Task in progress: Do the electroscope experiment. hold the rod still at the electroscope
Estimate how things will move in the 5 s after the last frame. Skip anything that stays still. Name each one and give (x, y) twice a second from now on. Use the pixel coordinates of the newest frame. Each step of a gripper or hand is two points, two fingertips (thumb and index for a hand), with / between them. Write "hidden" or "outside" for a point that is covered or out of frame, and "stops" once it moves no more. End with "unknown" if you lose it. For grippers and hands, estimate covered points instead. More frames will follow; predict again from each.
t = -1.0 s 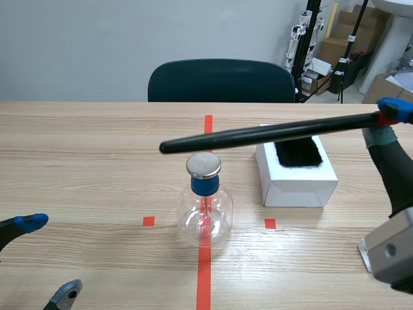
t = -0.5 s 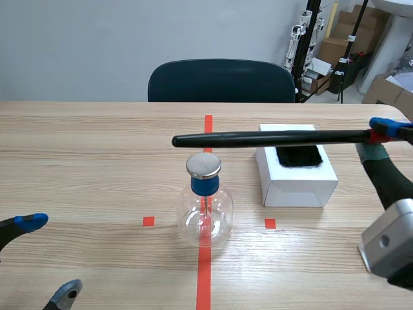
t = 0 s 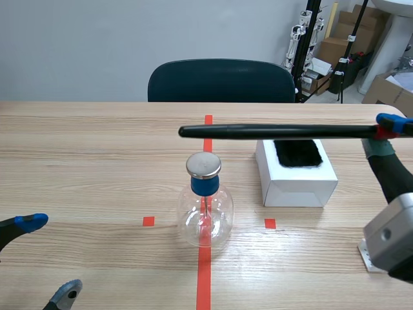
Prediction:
black rod with red tape: (349, 131) (395, 21) (326, 47) (298, 81) (297, 101) stops
human hand: outside (13, 81)/(19, 76) (33, 80)/(40, 73) (44, 75)/(50, 68) (79, 80)/(88, 77) (127, 93)/(140, 100) (166, 141)/(201, 138) (169, 161)/(205, 160) (164, 156)/(209, 157) (98, 114)/(127, 119) (32, 72)/(45, 82)
robot's right gripper: (371, 135)/(381, 123) outside (343, 47)/(348, 36) (317, 73)/(318, 63) (316, 92)/(317, 84) stops

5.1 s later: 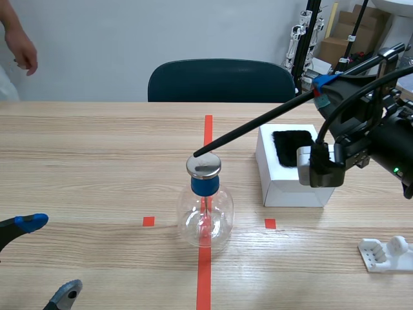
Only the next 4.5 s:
black rod with red tape: (297, 101) (296, 100) (327, 56) (358, 92) (368, 175) (362, 219) (358, 228) (356, 229) stops
robot's right gripper: (317, 92)/(317, 84) (316, 91)/(317, 82) (343, 52)/(349, 39) (389, 109)/(402, 95) (393, 189)/(404, 177) (378, 238)/(387, 228) (373, 239)/(382, 228) (373, 239)/(382, 228) (369, 239)/(377, 228) (369, 239)/(377, 228)

